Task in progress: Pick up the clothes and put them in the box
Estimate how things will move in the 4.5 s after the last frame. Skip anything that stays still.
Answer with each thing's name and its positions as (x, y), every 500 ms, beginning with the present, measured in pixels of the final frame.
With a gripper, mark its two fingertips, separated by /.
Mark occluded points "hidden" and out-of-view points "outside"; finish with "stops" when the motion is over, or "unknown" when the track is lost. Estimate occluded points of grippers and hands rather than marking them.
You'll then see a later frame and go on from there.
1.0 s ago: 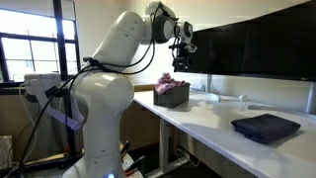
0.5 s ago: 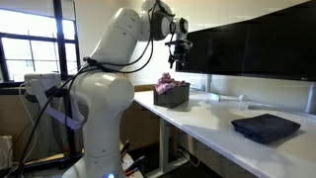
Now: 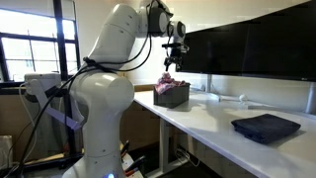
gripper: (177, 72)/(167, 72) (170, 77)/(165, 76) (166, 81)/(165, 81) (170, 88)/(168, 88) (170, 91)/(169, 91) (172, 90)/(169, 90) (179, 82)/(171, 81) (185, 75)/(175, 75) (194, 69)/(184, 69) (202, 66)/(193, 66)

